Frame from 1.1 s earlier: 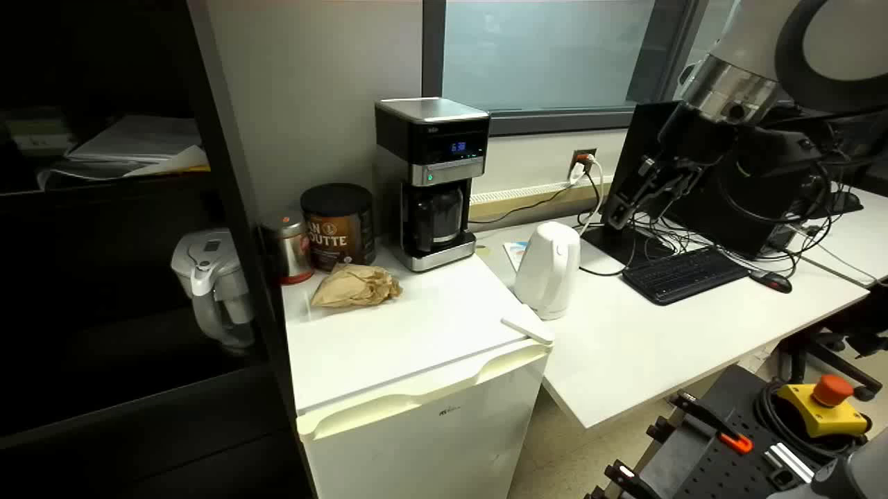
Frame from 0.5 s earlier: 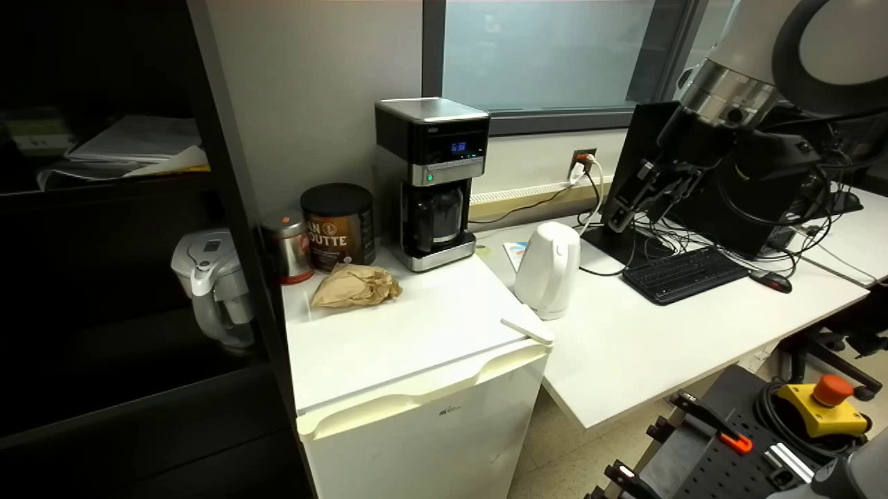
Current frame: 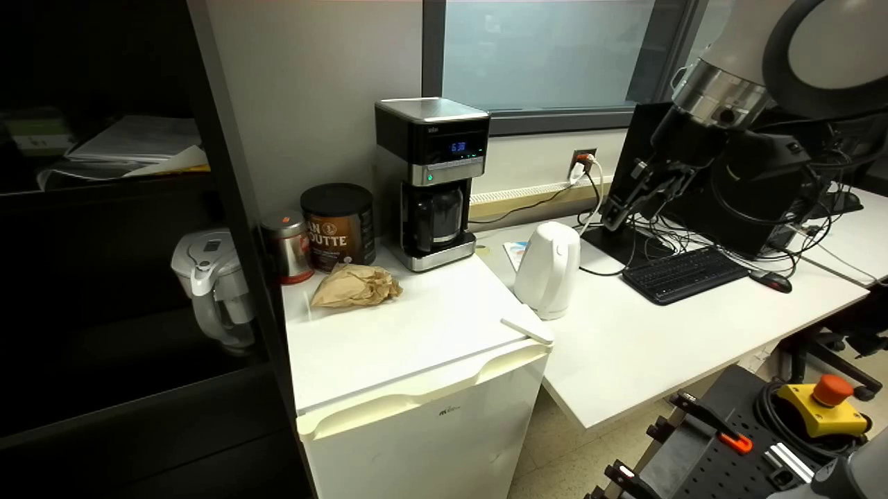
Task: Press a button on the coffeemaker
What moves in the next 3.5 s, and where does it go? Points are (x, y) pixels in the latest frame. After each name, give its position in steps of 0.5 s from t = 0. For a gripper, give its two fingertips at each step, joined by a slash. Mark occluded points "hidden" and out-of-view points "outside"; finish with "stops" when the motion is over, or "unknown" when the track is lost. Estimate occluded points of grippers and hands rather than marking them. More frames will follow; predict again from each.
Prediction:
gripper: (643, 215)/(609, 225) (607, 213)/(575, 223) (569, 205)/(548, 211) (536, 194)/(534, 195) (514, 181)/(514, 181) (495, 171)/(495, 171) (484, 164)/(483, 164) (480, 163)/(479, 163)

